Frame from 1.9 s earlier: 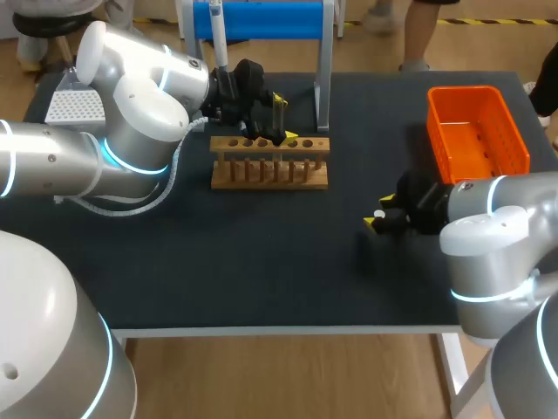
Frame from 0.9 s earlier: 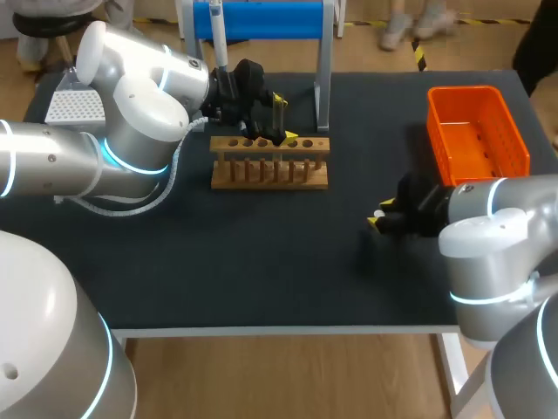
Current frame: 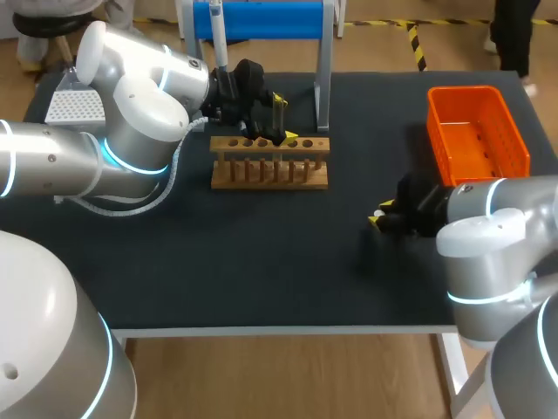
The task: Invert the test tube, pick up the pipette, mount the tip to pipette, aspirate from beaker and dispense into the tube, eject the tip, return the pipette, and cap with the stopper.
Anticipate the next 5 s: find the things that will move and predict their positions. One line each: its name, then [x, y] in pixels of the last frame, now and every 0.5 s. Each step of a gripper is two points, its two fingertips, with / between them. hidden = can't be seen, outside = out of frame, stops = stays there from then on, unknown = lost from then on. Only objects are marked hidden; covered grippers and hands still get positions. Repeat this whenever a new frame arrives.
small white stopper: [379, 216] [379, 215] [378, 214] [378, 214] [377, 196] [378, 164] [383, 136] [385, 130] [356, 104] [319, 84] [294, 85]
robot's right gripper: [369, 221]/[378, 211] [369, 220]/[378, 211] [370, 219]/[377, 212] [371, 218]/[376, 213] [370, 213]/[375, 207] [368, 166]/[373, 160] [377, 139]/[381, 132] [382, 139]/[385, 132] [351, 109]/[353, 102] [308, 85]/[310, 78] [285, 89]/[286, 83]

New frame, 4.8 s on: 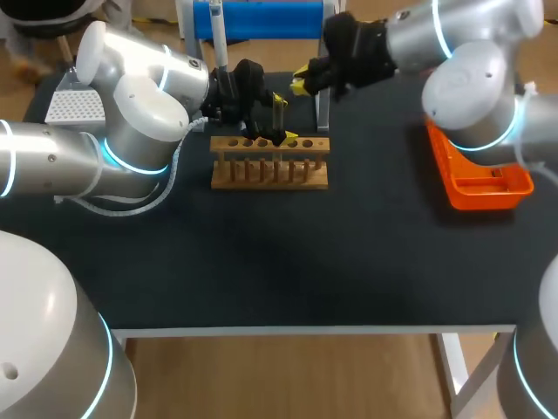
small white stopper: [298, 84] [289, 87] [284, 88] [282, 87] [278, 83] [276, 86] [276, 89] [276, 90] [278, 94] stops
robot's right gripper: [291, 88]/[293, 81] [281, 90]/[283, 84] [278, 96]/[280, 89] [275, 91]/[277, 84] [271, 86]/[273, 79] [270, 91]/[272, 84] [270, 94]/[272, 87] [270, 96]/[272, 90] [272, 99]/[275, 93] [271, 112]/[281, 84] [280, 110]/[289, 79]

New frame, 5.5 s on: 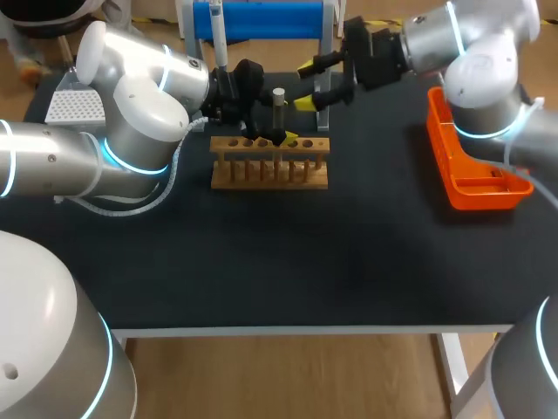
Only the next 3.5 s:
robot's right gripper: [293, 105]/[295, 77] [290, 101]/[287, 76] [279, 85]/[278, 79] [270, 84]/[270, 84] [271, 88]/[271, 88] [280, 77]/[280, 72] [326, 102]/[328, 75] [340, 120]/[346, 88]

